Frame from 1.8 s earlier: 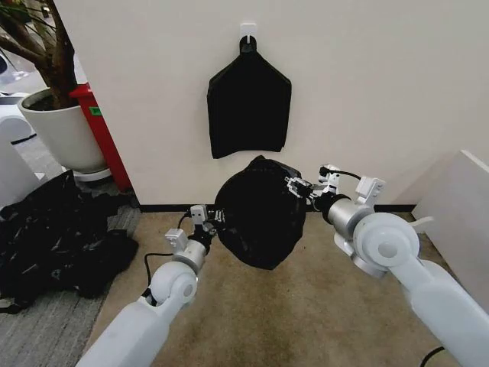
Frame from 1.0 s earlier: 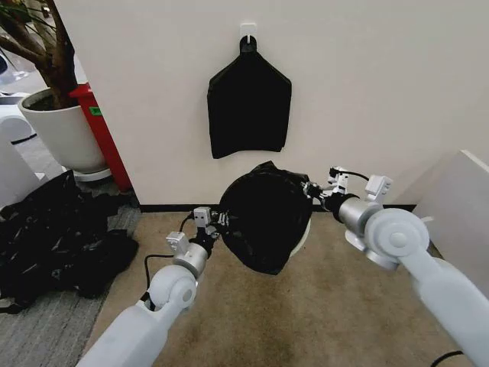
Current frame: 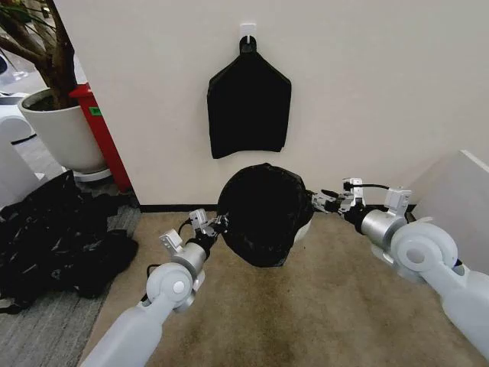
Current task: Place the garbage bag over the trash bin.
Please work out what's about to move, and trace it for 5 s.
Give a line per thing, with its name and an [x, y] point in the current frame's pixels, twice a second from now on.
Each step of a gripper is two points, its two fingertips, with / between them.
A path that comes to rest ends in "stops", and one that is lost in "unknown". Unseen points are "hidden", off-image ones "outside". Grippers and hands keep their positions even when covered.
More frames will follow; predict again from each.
black garbage bag: [264, 213] [267, 221] [271, 226] [278, 230] [279, 232] [278, 230] [276, 227] [272, 222] [261, 214] [255, 209] [257, 208]
white trash bin: [267, 214] [267, 221] [271, 226] [277, 231] [278, 232] [277, 231] [275, 228] [273, 224] [266, 215] [262, 210] [264, 209]
robot's left gripper: [230, 209]/[230, 209] [230, 203]/[230, 203] [233, 200]/[233, 200] [238, 201]/[238, 202] [238, 203]/[239, 204] [240, 203]/[241, 203] [244, 208]/[244, 208] [233, 204]/[233, 204] [223, 208]/[223, 208] [225, 210]/[225, 210] [228, 207]/[228, 207]
robot's right gripper: [322, 191]/[304, 190] [334, 171]/[312, 166] [320, 190]/[300, 187] [325, 191]/[304, 187] [329, 177]/[309, 172] [317, 188]/[296, 185] [323, 194]/[304, 188] [331, 174]/[316, 162] [338, 191]/[323, 175] [324, 214]/[303, 202] [335, 223]/[314, 211]

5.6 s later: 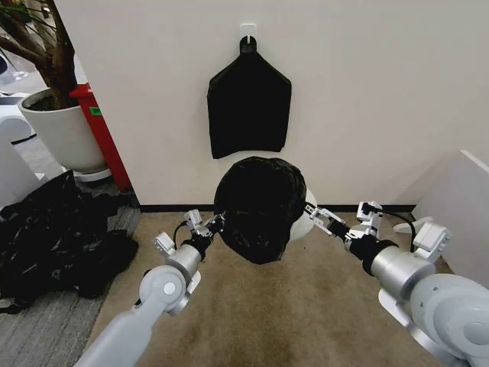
white trash bin: [267, 208] [269, 206] [269, 205] [268, 205] [270, 206] [269, 206] [265, 208] [259, 211] [260, 211] [259, 212] [255, 215]
robot's left gripper: [228, 207]/[228, 207] [229, 205]/[229, 205] [229, 204]/[229, 204] [229, 205]/[229, 205] [230, 204]/[230, 204] [231, 203]/[231, 203] [220, 212]/[220, 212] [220, 219]/[220, 218] [225, 218]/[225, 218] [226, 220]/[227, 220] [214, 207]/[215, 206]
robot's right gripper: [328, 216]/[305, 202] [334, 220]/[310, 208] [349, 219]/[325, 206] [340, 214]/[316, 198] [336, 216]/[311, 202] [344, 225]/[320, 212] [340, 225]/[317, 212] [302, 252]/[280, 238] [308, 269]/[288, 256] [320, 272]/[297, 260] [330, 226]/[300, 217]

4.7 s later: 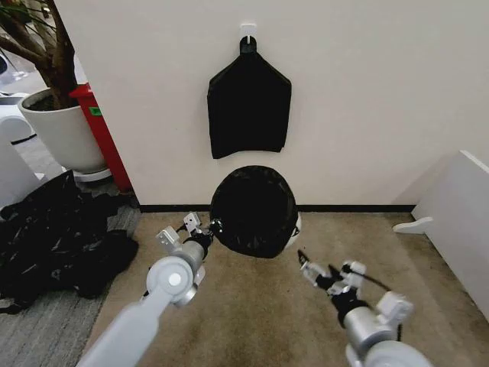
black garbage bag: [254, 212] [254, 214] [262, 216] [269, 217] [274, 218] [267, 211] [266, 209] [271, 209] [278, 210] [267, 210] [253, 210]
white trash bin: [257, 213] [254, 216] [262, 218] [268, 219] [273, 220] [266, 214] [266, 212] [270, 212] [276, 213] [266, 213] [253, 213]
robot's left gripper: [221, 216]/[221, 216] [220, 206]/[220, 206] [226, 205]/[226, 205] [230, 199]/[230, 199] [235, 202]/[235, 202] [228, 191]/[228, 191] [228, 193]/[228, 193] [233, 192]/[233, 192] [237, 193]/[237, 193] [233, 196]/[234, 196] [219, 208]/[219, 208]
robot's right gripper: [326, 262]/[301, 250] [295, 217]/[265, 215] [270, 229]/[255, 227] [271, 229]/[271, 229] [264, 214]/[264, 214] [269, 233]/[269, 233] [277, 213]/[264, 210] [278, 203]/[253, 196] [287, 197]/[262, 190] [284, 197]/[258, 191] [265, 193]/[236, 191]

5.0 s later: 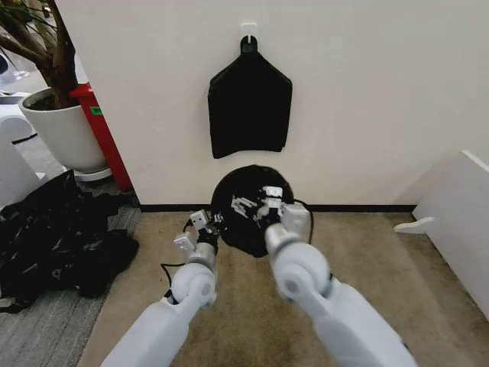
black garbage bag: [253, 210] [262, 245] [268, 255] [275, 254] [271, 258] [265, 262] [263, 260] [263, 256] stops
white trash bin: [253, 213] [262, 246] [267, 256] [273, 256] [270, 260] [264, 264] [262, 263] stops
robot's left gripper: [219, 208]/[219, 208] [231, 245]/[231, 244] [237, 260]/[237, 259] [243, 251]/[244, 251] [237, 252]/[237, 252] [231, 258]/[231, 258] [223, 255]/[233, 251] [202, 256]/[226, 245] [201, 252]/[225, 239] [183, 237]/[204, 228] [191, 246]/[204, 237]
robot's right gripper: [265, 193]/[236, 191] [320, 205]/[289, 204] [348, 212]/[316, 207] [337, 212]/[306, 207] [337, 214]/[306, 209] [338, 215]/[307, 210] [337, 215]/[307, 210] [336, 213]/[306, 207] [339, 212]/[309, 206] [337, 213]/[307, 207] [336, 218]/[305, 213]

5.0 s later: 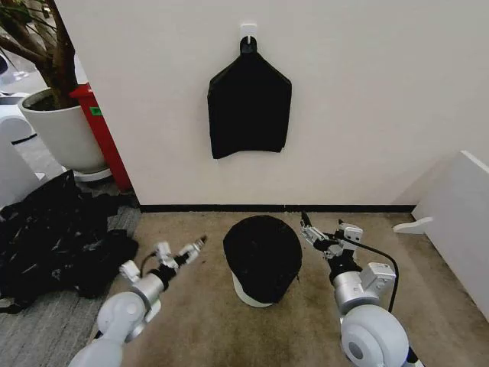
robot's left gripper: [191, 246]/[204, 237] [199, 261]/[215, 257] [203, 259]/[219, 257] [205, 249]/[220, 245] [205, 251]/[221, 248] [209, 259]/[225, 257] [209, 258]/[225, 258] [213, 256]/[230, 257] [220, 267]/[237, 269] [201, 266]/[219, 269] [203, 238]/[220, 237]
robot's right gripper: [336, 218]/[305, 213] [336, 218]/[305, 212] [337, 217]/[305, 211] [340, 220]/[308, 214] [339, 220]/[307, 213] [335, 220]/[303, 213] [330, 221]/[299, 215] [330, 222]/[299, 215] [329, 224]/[299, 218] [325, 238]/[296, 232] [321, 291]/[298, 288]

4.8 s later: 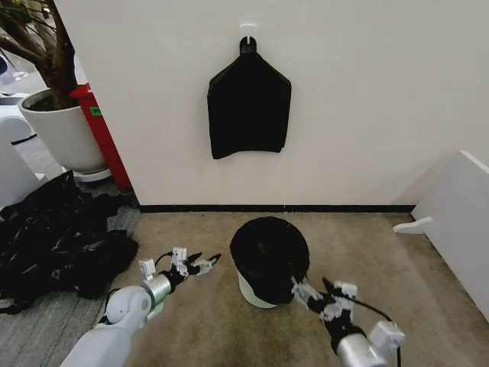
robot's left gripper: [203, 251]/[220, 251] [200, 229]/[218, 229] [193, 209]/[211, 208] [200, 209]/[218, 206] [202, 209]/[220, 206] [207, 210]/[225, 207] [207, 209]/[225, 206] [207, 211]/[225, 209] [208, 210]/[226, 207] [171, 199]/[196, 203] [147, 236]/[180, 242]
robot's right gripper: [317, 281]/[292, 275] [321, 305]/[307, 307] [312, 317]/[301, 311] [302, 316]/[288, 304] [290, 313]/[277, 299] [287, 316]/[272, 302] [292, 317]/[275, 305] [284, 306]/[269, 292] [290, 309]/[273, 297] [302, 303]/[278, 303] [376, 249]/[340, 247]

